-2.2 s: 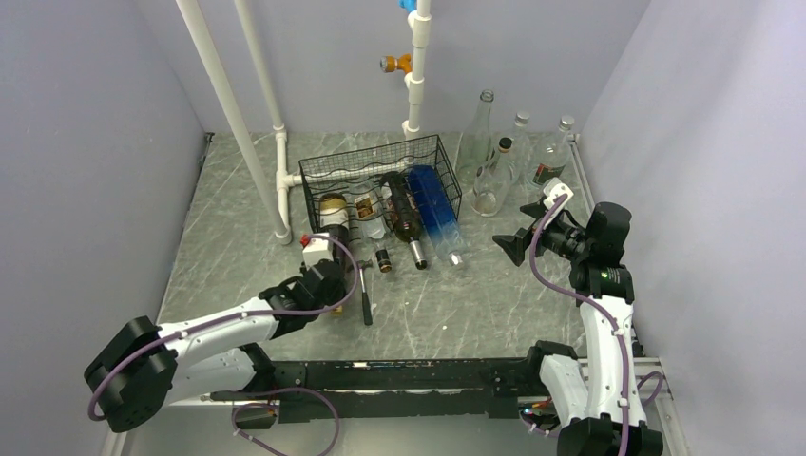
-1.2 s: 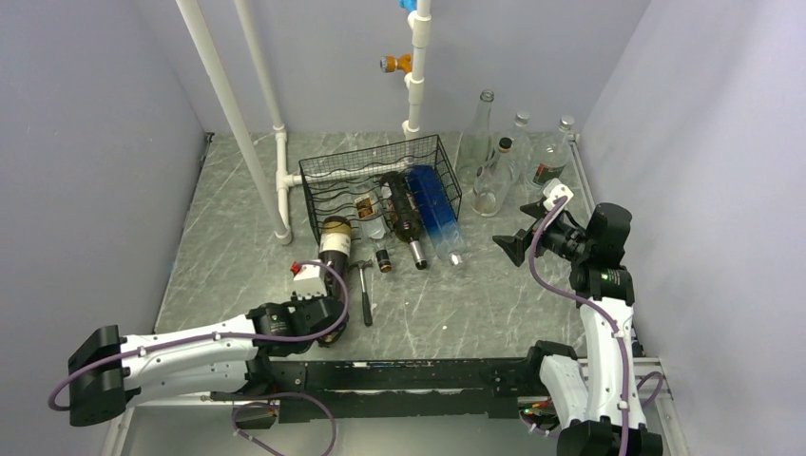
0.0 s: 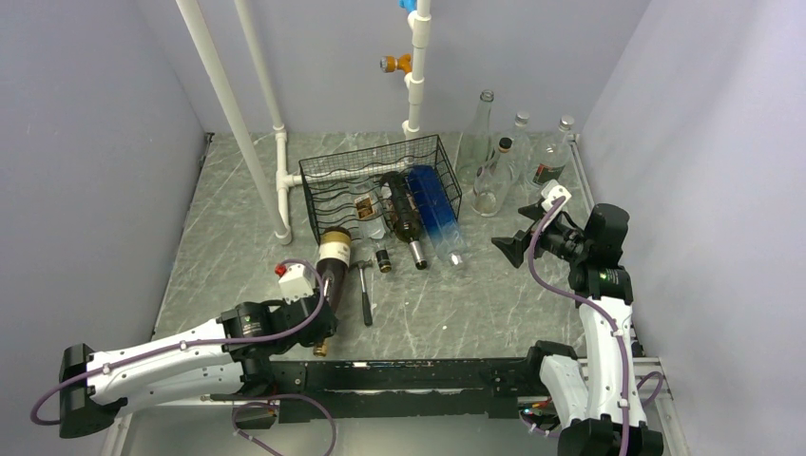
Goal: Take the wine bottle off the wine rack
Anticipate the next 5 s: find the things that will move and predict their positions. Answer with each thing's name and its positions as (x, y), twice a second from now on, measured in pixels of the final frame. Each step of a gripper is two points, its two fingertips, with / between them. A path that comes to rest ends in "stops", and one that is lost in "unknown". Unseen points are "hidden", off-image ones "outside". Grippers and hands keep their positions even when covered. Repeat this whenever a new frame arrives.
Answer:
brown wine bottle with gold foil: (330, 282) (332, 288) (331, 291) (329, 294) (329, 296) (327, 300) (327, 302) (327, 305) (328, 308) stops
hammer with black handle: (365, 291) (367, 292) (370, 292) (376, 292) (383, 292) stops
robot's left gripper: (323, 324)/(336, 321) (326, 332)/(339, 328) (321, 331)/(334, 328) (313, 328)/(328, 328) (309, 329)/(324, 330) (309, 333)/(325, 333) (311, 337)/(326, 335) (313, 339)/(328, 338) stops
robot's right gripper: (493, 238)/(518, 210) (491, 239)/(516, 210) (478, 255)/(495, 222) (448, 290)/(441, 248) (404, 300)/(385, 262) (358, 306)/(341, 268) (342, 321)/(325, 282) (337, 327)/(320, 289) (330, 330)/(315, 299) stops

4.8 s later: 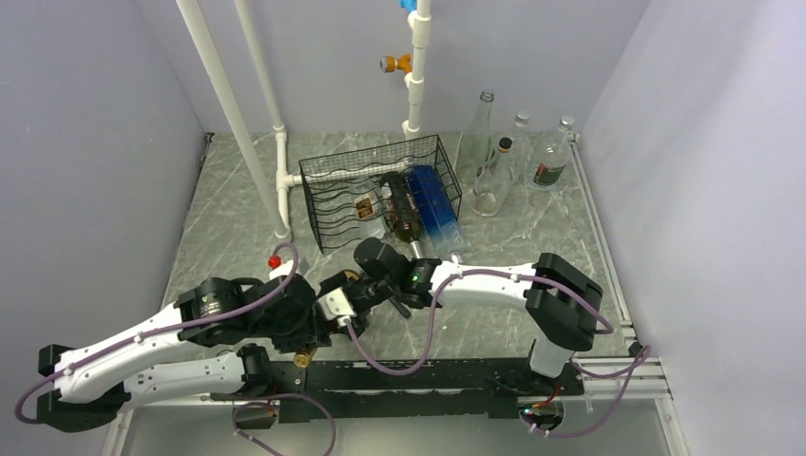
brown wine bottle with gold foil: (329, 310) (334, 314) (340, 317) (345, 321) (348, 318) (349, 315) (349, 313) (351, 303) (351, 298) (347, 293) (356, 288)
robot's left gripper: (314, 345)/(329, 342) (314, 342)/(338, 336) (312, 338)/(342, 330) (312, 336)/(341, 328) (312, 328)/(339, 319) (310, 313)/(337, 305) (307, 312)/(332, 305) (301, 309)/(325, 302) (299, 300)/(316, 296) (308, 291)/(319, 289) (330, 281)/(342, 282)
robot's right gripper: (331, 333)/(314, 303) (333, 333)/(315, 304) (337, 337)/(319, 308) (341, 336)/(325, 307) (341, 331)/(327, 303) (342, 329)/(330, 302) (341, 329)/(330, 302) (340, 317)/(333, 290) (340, 311)/(334, 285) stops

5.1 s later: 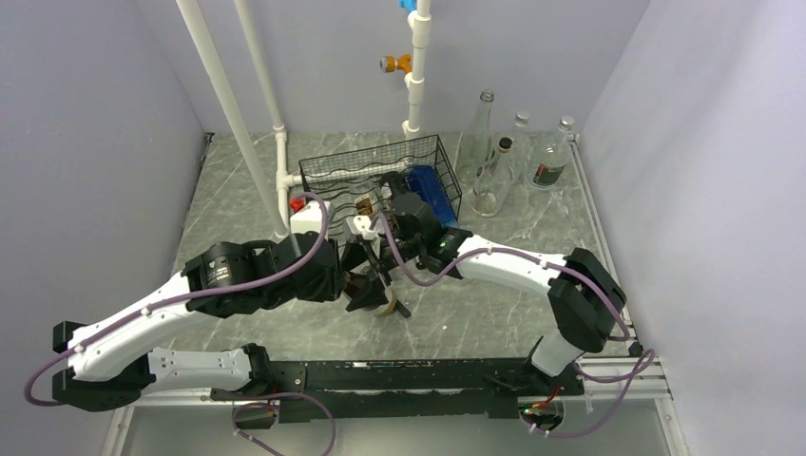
brown wine bottle with gold foil: (359, 287) (364, 290) (366, 294) (375, 301) (387, 309) (409, 318) (444, 313) (478, 289) (505, 271) (528, 249) (543, 225)
robot's left gripper: (332, 281)/(344, 282) (334, 280)/(347, 282) (335, 282)/(348, 284) (326, 273)/(350, 276) (307, 247)/(341, 259) (311, 209)/(352, 232) (324, 187)/(362, 209) (322, 187)/(357, 208) stops
robot's right gripper: (346, 308)/(333, 277) (346, 303)/(334, 277) (338, 300)/(331, 284) (341, 308)/(332, 291) (363, 305)/(352, 289) (405, 320)/(393, 304) (437, 309)/(428, 293) (472, 279)/(469, 263) (502, 251)/(505, 238) (528, 218)/(534, 208) (546, 186)/(555, 180)

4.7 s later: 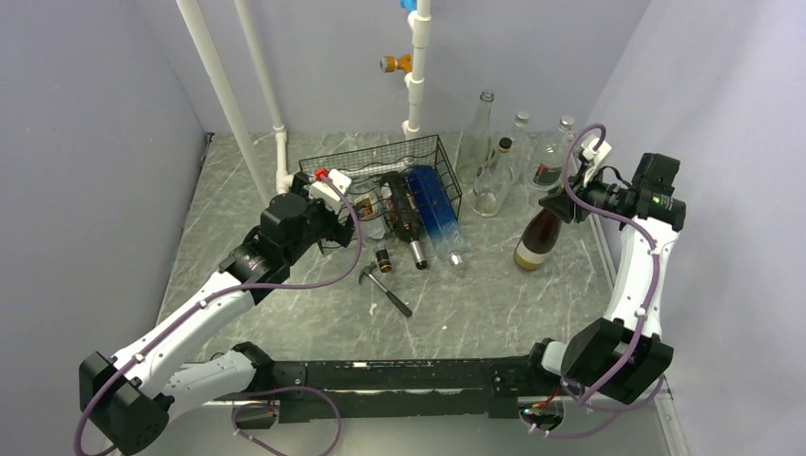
brown wine bottle with gold foil: (542, 233) (544, 217) (541, 204) (538, 191) (535, 179) stops
robot's left gripper: (322, 192)/(356, 214) (321, 192)/(355, 214) (320, 191)/(355, 213) (320, 191)/(354, 213) (319, 191)/(353, 213) (319, 191)/(353, 213) (317, 190)/(352, 212) (317, 190)/(352, 212) (327, 194)/(360, 218) (340, 219)/(369, 236) (359, 261)/(384, 261)
robot's right gripper: (540, 199)/(548, 191) (550, 178)/(559, 172) (559, 151)/(568, 148) (545, 141)/(555, 138) (539, 138)/(549, 135) (537, 122)/(561, 113) (539, 118)/(575, 102) (547, 126)/(586, 108) (538, 170)/(579, 150) (505, 227)/(533, 207) (506, 232)/(535, 210)

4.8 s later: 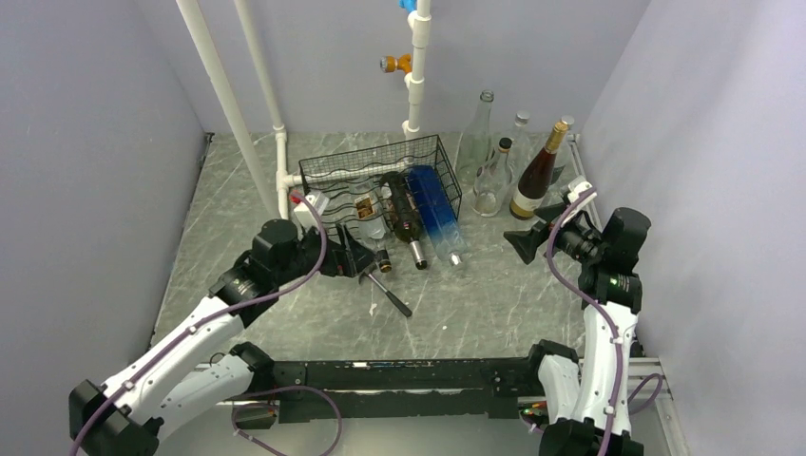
robot's left gripper: (353, 252)/(378, 256) (370, 275)/(400, 275) (374, 267)/(411, 263) (367, 253)/(404, 251) (366, 250)/(398, 247) (368, 251)/(393, 247) (370, 254)/(392, 250) (372, 255)/(391, 251) (375, 256)/(386, 254) (370, 259)/(381, 256) (365, 269)/(375, 266)

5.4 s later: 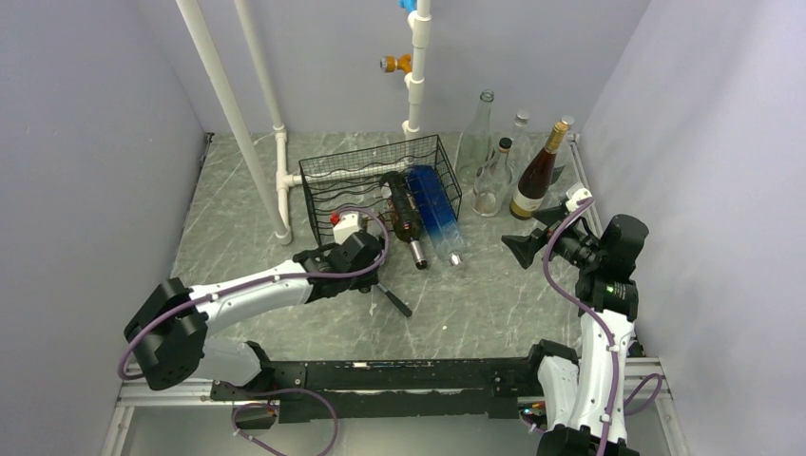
clear bottle with black and gold label: (368, 247) (367, 255) (366, 261) (365, 268) (366, 273) (368, 279) (375, 288) (381, 297) (392, 304) (409, 310) (428, 306)
robot's left gripper: (365, 275)/(376, 273) (362, 285)/(373, 283) (355, 294)/(366, 292) (351, 301)/(362, 300) (349, 304)/(359, 303) (348, 305)/(359, 305) (353, 309)/(363, 310) (352, 317)/(362, 319) (357, 323)/(367, 326) (378, 319)/(388, 322) (402, 311)/(412, 313)
robot's right gripper: (503, 236)/(532, 212) (503, 236)/(532, 212) (503, 236)/(531, 213) (503, 236)/(531, 213) (503, 236)/(531, 214) (502, 237)/(530, 214) (498, 244)/(522, 218) (485, 261)/(500, 228) (473, 289)/(471, 246) (461, 303)/(454, 259) (459, 305)/(452, 261)

